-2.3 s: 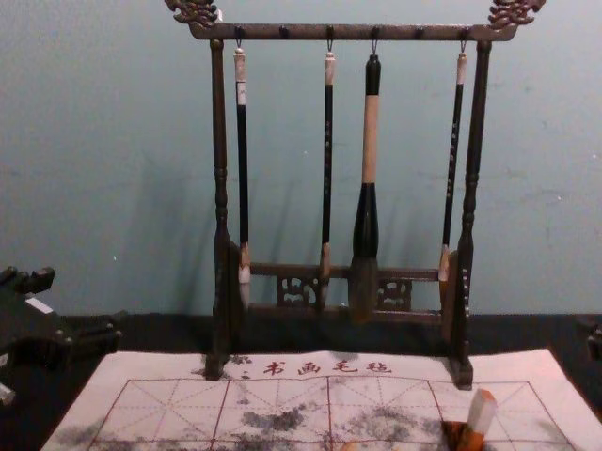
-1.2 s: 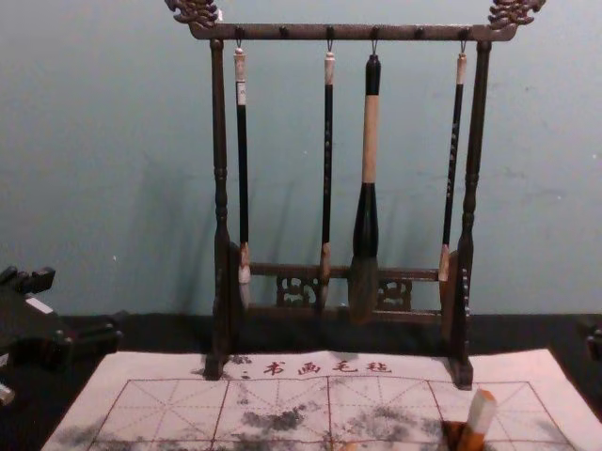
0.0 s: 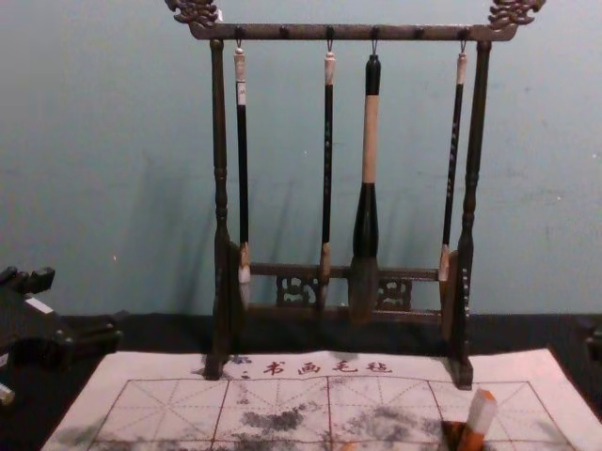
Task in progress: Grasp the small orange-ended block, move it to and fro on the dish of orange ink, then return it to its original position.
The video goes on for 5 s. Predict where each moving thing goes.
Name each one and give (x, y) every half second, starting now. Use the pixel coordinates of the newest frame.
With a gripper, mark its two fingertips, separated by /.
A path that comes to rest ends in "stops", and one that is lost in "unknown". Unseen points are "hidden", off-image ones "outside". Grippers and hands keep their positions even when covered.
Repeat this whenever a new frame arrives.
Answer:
small orange-ended block: (476, 428) (476, 428) (476, 428) (476, 428) (476, 428) (476, 428) (476, 428) (477, 422) (477, 416) (480, 391) (471, 318)
robot's right gripper: (583, 324)/outside (544, 391)/outside (468, 433)/(535, 403) (435, 406)/(505, 388) (431, 404)/(502, 387) (438, 402)/(493, 389) (456, 398)/(478, 393) (464, 397)/(475, 395) (465, 396)/(475, 393) (470, 349)/(481, 347) (456, 281)/(465, 277)

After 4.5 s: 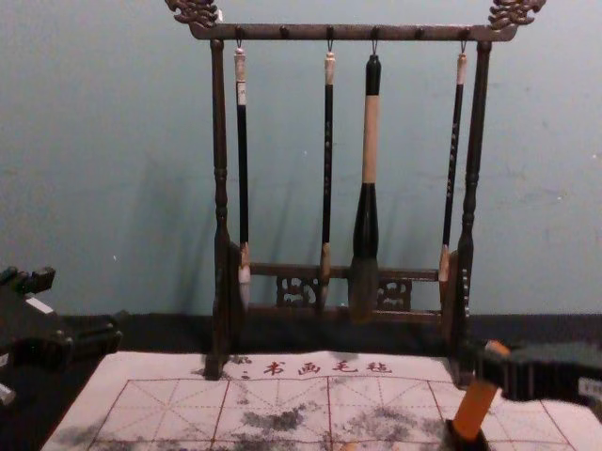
small orange-ended block: (480, 391) (471, 318) (377, 331) (335, 385) (338, 412) (336, 423) (333, 433) (331, 436) (338, 435) (353, 439) (357, 447)
robot's right gripper: (470, 349)/(481, 347) (456, 281)/(465, 277) (355, 299)/(362, 292) (309, 355)/(315, 348) (311, 381)/(317, 374) (310, 394)/(316, 387) (304, 407)/(310, 399) (302, 409)/(308, 401) (308, 407)/(314, 399) (325, 411)/(331, 402) (331, 425)/(336, 416)

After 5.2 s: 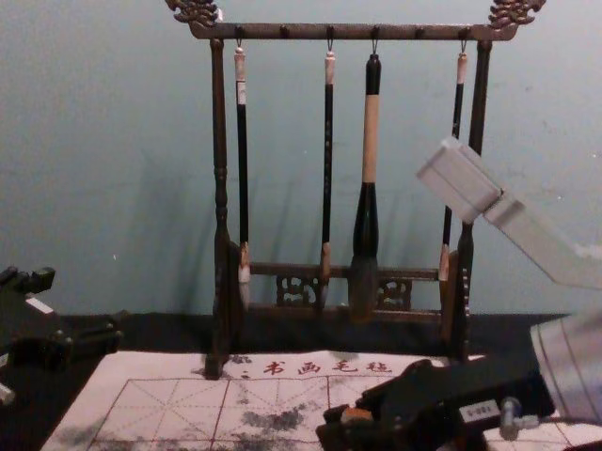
small orange-ended block: (356, 449) (330, 449) (318, 446) (310, 441) (331, 434) (349, 435) (355, 446) (344, 449) (320, 449) (308, 446) (315, 440)
robot's right gripper: (325, 432)/(330, 423) (297, 439)/(303, 430) (278, 431)/(284, 422) (282, 413)/(288, 405) (304, 405)/(309, 398) (323, 407)/(328, 399) (330, 421)/(335, 413) (315, 436)/(320, 427) (285, 430)/(291, 420) (275, 425)/(281, 416) (283, 412)/(289, 404)

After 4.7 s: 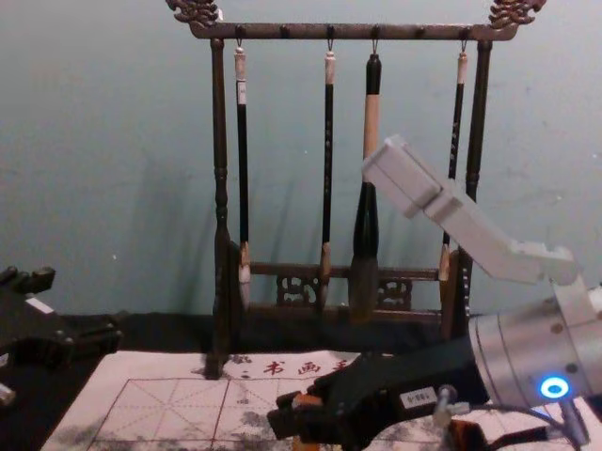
small orange-ended block: (307, 443) (320, 438) (334, 435) (344, 436) (348, 439) (351, 438) (355, 437) (359, 443) (363, 449) (349, 449) (329, 449)
robot's right gripper: (277, 417)/(283, 409) (289, 411)/(294, 402) (307, 408)/(313, 399) (322, 413)/(327, 404) (326, 414)/(331, 406) (324, 404)/(329, 396) (334, 412)/(339, 403) (341, 420)/(345, 410) (346, 429)/(350, 419) (330, 442)/(334, 431) (302, 445)/(306, 434)

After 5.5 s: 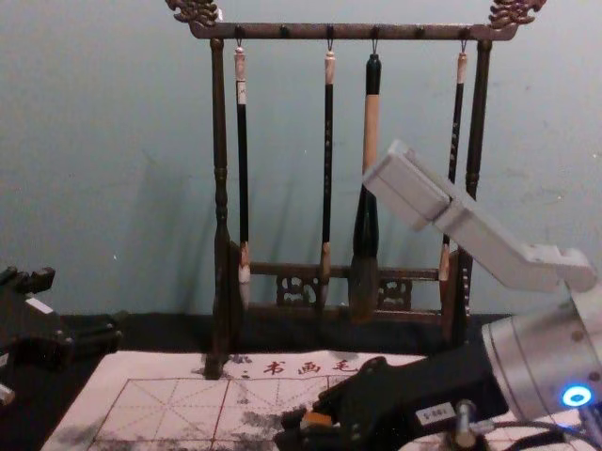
small orange-ended block: (310, 449) (309, 445) (326, 437) (340, 434) (351, 433) (360, 440) (357, 449) (340, 449) (327, 449) (315, 449) (320, 448)
robot's right gripper: (283, 439)/(288, 428) (284, 425)/(289, 415) (300, 414)/(305, 404) (311, 408)/(315, 399) (325, 409)/(329, 399) (334, 419)/(338, 409) (333, 434)/(337, 423) (313, 443)/(317, 432) (296, 439)/(300, 429) (285, 437)/(290, 426) (290, 426)/(294, 416)

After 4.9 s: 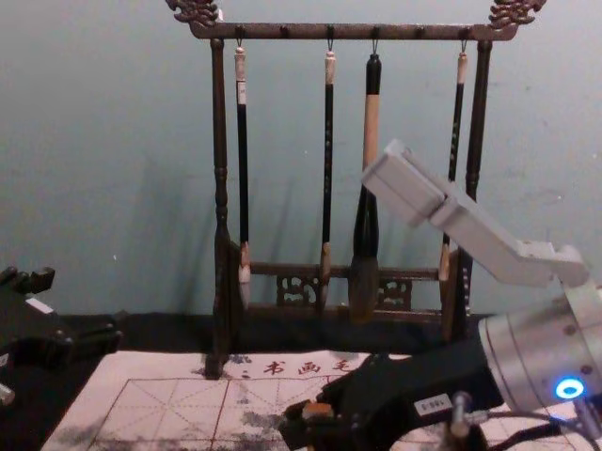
small orange-ended block: (318, 449) (327, 442) (335, 425) (338, 393) (352, 363) (398, 334) (457, 341) (481, 365) (481, 383) (483, 391) (485, 396)
robot's right gripper: (288, 429)/(292, 419) (296, 419)/(301, 410) (304, 401)/(309, 393) (310, 358)/(316, 351) (319, 334)/(325, 328) (375, 295)/(382, 290) (439, 306)/(447, 302) (460, 330)/(469, 326) (461, 347)/(470, 344) (463, 352)/(472, 348) (464, 360)/(473, 357)

